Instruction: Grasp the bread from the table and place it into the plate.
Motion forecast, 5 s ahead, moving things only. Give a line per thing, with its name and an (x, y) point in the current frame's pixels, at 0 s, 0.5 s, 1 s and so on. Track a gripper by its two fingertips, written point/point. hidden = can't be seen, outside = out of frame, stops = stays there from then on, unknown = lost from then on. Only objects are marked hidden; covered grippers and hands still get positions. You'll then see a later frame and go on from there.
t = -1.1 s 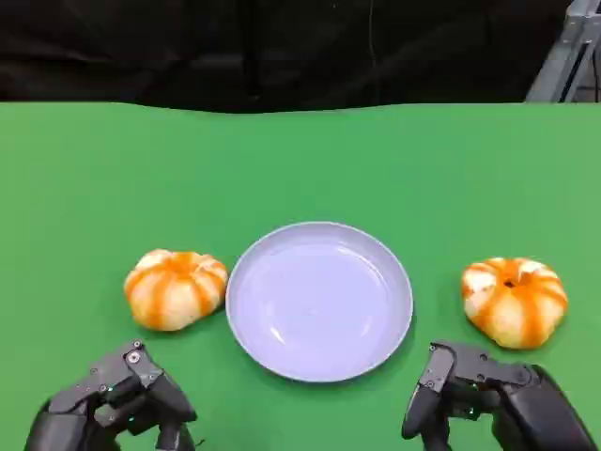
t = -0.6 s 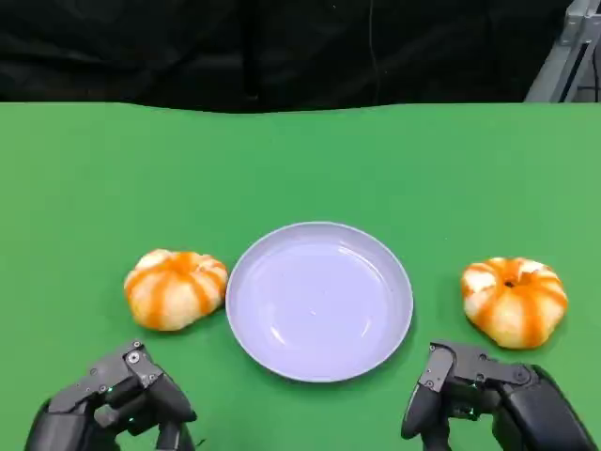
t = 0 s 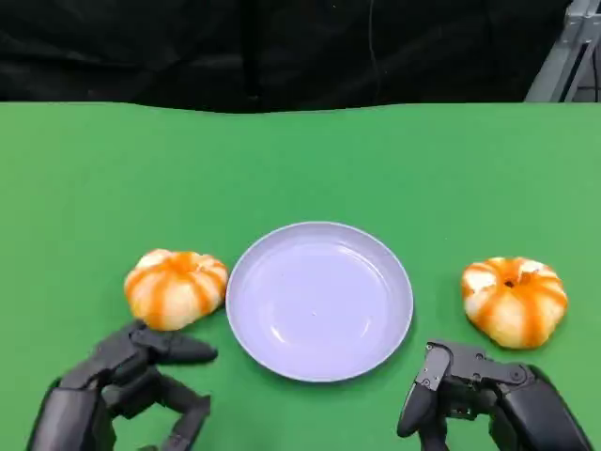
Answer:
orange-striped bread roll: (176, 289) (176, 289) (176, 289) (176, 289) (173, 283) (179, 251) (233, 241) (304, 253) (332, 252) (335, 264) (335, 264)
left robot gripper: (148, 449)/(215, 353) (211, 363)/(201, 259) (199, 341)/(200, 251) (190, 327)/(196, 255) (180, 312)/(187, 257) (186, 282)/(192, 229) (237, 276)/(244, 221) (297, 296)/(312, 232) (295, 320)/(328, 233) (292, 332)/(319, 243) (273, 338)/(306, 248)
right robot gripper: (440, 449)/(402, 434) (434, 449)/(395, 438) (430, 449)/(391, 441) (428, 449)/(388, 446) (426, 449)/(387, 449) (430, 449)/(393, 449) stops

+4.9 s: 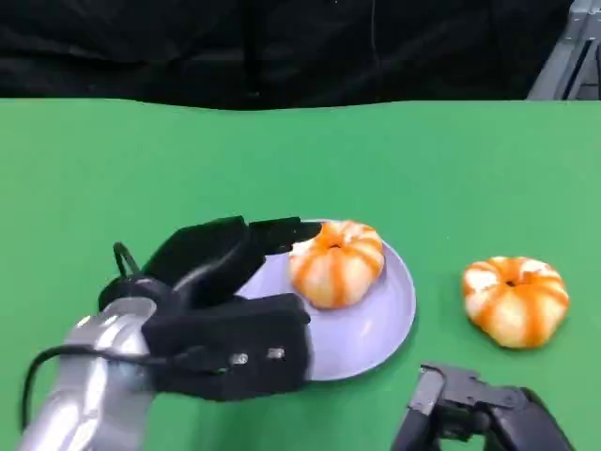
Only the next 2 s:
left robot gripper: (286, 324)/(320, 227) (217, 395)/(249, 328) (163, 449)/(192, 413) (170, 449)/(196, 437) (174, 449)/(198, 449)
right robot gripper: (434, 449)/(395, 449) (436, 449)/(398, 449) (441, 449)/(402, 449) (452, 449)/(414, 449) (458, 449)/(421, 449)

